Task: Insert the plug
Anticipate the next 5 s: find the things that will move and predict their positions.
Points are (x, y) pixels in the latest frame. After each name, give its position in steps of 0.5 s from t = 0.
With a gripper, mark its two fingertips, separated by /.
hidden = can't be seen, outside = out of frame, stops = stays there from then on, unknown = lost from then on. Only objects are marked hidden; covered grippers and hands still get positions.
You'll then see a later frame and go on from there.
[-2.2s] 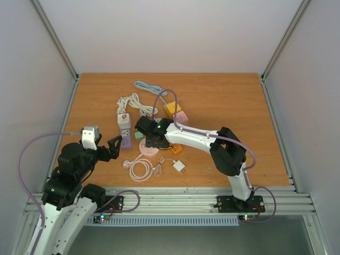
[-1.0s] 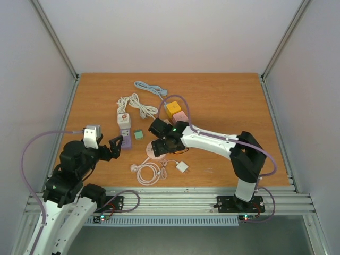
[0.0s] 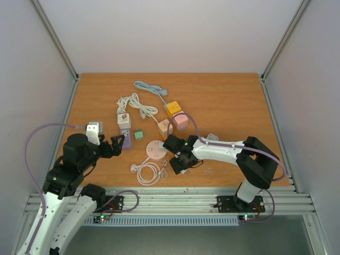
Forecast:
white charger with thin pink cable: (182, 167) (183, 168) hidden (163, 151) (151, 142) (141, 134) (138, 139) (137, 143) (136, 144) (144, 148) hidden
robot's left gripper: (105, 135)/(125, 136) (107, 135)/(126, 137) (114, 137)/(131, 140) (129, 136)/(137, 138) (126, 138)/(132, 137) (130, 139)/(135, 138) (132, 140)/(138, 137) (136, 142)/(139, 140) (132, 141)/(136, 140) (142, 144)/(147, 144) (147, 145)/(152, 145)
robot's right gripper: (176, 170)/(184, 161) (179, 174)/(185, 166) (176, 169)/(180, 161) (157, 151)/(160, 141) (144, 143)/(146, 133) (141, 142)/(142, 132) (138, 149)/(138, 138) (136, 151)/(136, 141) (146, 155)/(150, 137) (171, 145)/(185, 133) (175, 145)/(191, 135)

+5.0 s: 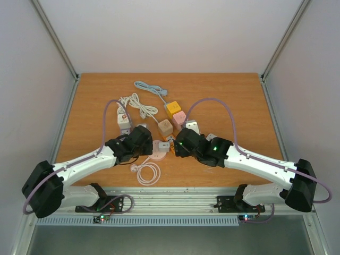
white square charger: (164, 147) (164, 147) (166, 148) (168, 150) (168, 152) (168, 152) (168, 151) (171, 148) (168, 152) stops
robot's left gripper: (147, 145)/(152, 145) (149, 144)/(153, 144) (148, 144)/(153, 144) (153, 148)/(158, 148) (153, 149)/(158, 149) (153, 148)/(158, 149) (154, 147)/(159, 148) (156, 145)/(161, 146) (148, 152)/(157, 154) (144, 150)/(156, 153) (133, 136)/(147, 138)
robot's right gripper: (175, 145)/(191, 135) (176, 146)/(192, 136) (177, 147)/(193, 137) (177, 146)/(193, 137) (178, 148)/(193, 141) (176, 150)/(189, 145) (177, 149)/(190, 145) (181, 147)/(195, 143) (188, 144)/(202, 140) (193, 140)/(210, 138) (203, 139)/(220, 139)

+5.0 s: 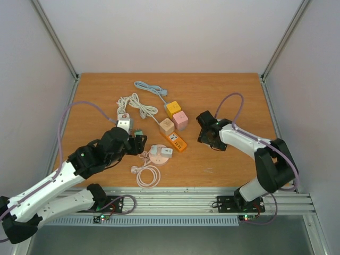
flat white plug adapter: hidden hidden hidden hidden (179, 129) (167, 137) (166, 137) (167, 134) (170, 129) stops
robot's left gripper: (132, 136)/(146, 137) (132, 133)/(146, 134) (133, 133)/(147, 135) (137, 135)/(151, 137) (150, 128)/(161, 125) (159, 133)/(165, 131) (162, 137)/(163, 136) (162, 130)/(163, 130) (165, 125)/(166, 126) stops
robot's right gripper: (203, 140)/(220, 140) (202, 142)/(217, 142) (203, 139)/(215, 139) (202, 135)/(214, 134) (171, 138)/(179, 128) (163, 146)/(169, 134) (163, 148)/(168, 135) (164, 148)/(171, 129) (170, 133)/(175, 121) (168, 134)/(168, 125) (167, 134)/(167, 128)

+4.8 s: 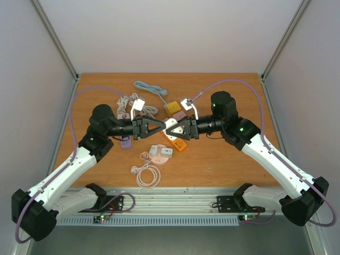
flat white plug adapter: (172, 129) (172, 129) (172, 129) (169, 114) hidden hidden hidden hidden hidden hidden hidden
robot's left gripper: (166, 125)/(166, 126) (166, 125)/(166, 126) (166, 124)/(166, 125) (129, 117)/(142, 118) (107, 120)/(127, 123) (108, 120)/(129, 124) stops
robot's right gripper: (168, 134)/(168, 127) (166, 133)/(166, 129) (166, 133)/(165, 130) (165, 118)/(166, 116) (169, 105)/(171, 103) (173, 102)/(175, 100) (173, 103)/(175, 101) (172, 103)/(174, 101) (172, 103)/(174, 101) (173, 105)/(175, 103) (171, 106)/(177, 101)

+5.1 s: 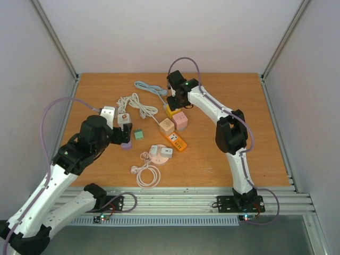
small green plug: (139, 134) (139, 134) hidden hidden hidden (146, 111) (145, 109) (144, 106) (143, 104) (146, 105) (162, 109)
robot's left gripper: (111, 121)/(132, 125) (123, 126)/(139, 127) (131, 137)/(142, 135) (133, 137)/(145, 134) (137, 134)/(144, 133) (142, 120)/(149, 117) (147, 109)/(150, 103) (143, 106)/(143, 99) (144, 107)/(144, 99) (143, 113)/(142, 100) (135, 115)/(144, 106)
robot's right gripper: (171, 107)/(178, 100) (175, 104)/(185, 97) (179, 122)/(188, 118) (182, 123)/(191, 118) (182, 123)/(191, 119) (178, 126)/(188, 121) (154, 124)/(165, 114) (140, 117)/(152, 107) (134, 110)/(144, 101) (137, 107)/(141, 103) (159, 110)/(163, 106)

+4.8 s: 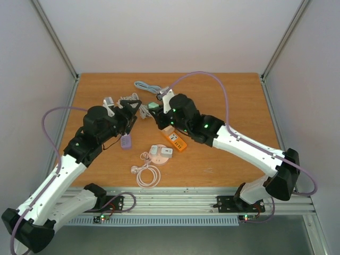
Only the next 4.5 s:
small green plug: (153, 106) (181, 114) (183, 114) (184, 116) stops
robot's left gripper: (136, 116)/(141, 102) (134, 122)/(148, 119) (124, 127)/(141, 128) (121, 128)/(139, 129) stops
robot's right gripper: (149, 112)/(153, 107) (178, 112)/(182, 108) (180, 111)/(183, 108) (180, 115)/(184, 112) stops

